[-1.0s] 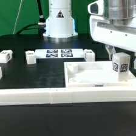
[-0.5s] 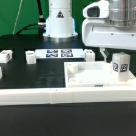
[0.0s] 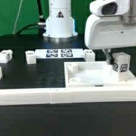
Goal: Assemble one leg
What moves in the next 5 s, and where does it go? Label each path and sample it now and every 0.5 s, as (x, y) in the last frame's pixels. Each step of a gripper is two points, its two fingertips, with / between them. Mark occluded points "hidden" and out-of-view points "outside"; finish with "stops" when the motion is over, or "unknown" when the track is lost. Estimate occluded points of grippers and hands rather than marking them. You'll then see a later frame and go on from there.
gripper: (113, 63)/outside (114, 65)/(131, 61) (117, 64)/(127, 62) (116, 64)/(128, 64) (116, 64)/(127, 65) (118, 64)/(126, 66) (115, 63)/(131, 68) (111, 63)/outside (111, 65)/outside (110, 67)/(135, 63) (116, 66)/(127, 64)

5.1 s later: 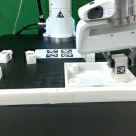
white table leg: (119, 68) (119, 69) (122, 69) (123, 69) (122, 69) (122, 69) (122, 69) (122, 69) (122, 69) (121, 69) (113, 69)
white square tabletop: (96, 76) (96, 76) (97, 76) (97, 76) (96, 77) (96, 77) (96, 77) (96, 77) (97, 77) (96, 77) (90, 75)
gripper: (115, 66)/(127, 64) (113, 66)/(125, 66) (117, 64)/(126, 67) (119, 64)/(124, 68) (118, 63)/(125, 70) (112, 63)/(132, 69) (109, 64)/outside (109, 66)/(135, 64) (115, 65)/(128, 64) (115, 65)/(127, 65) (109, 65)/(121, 66)

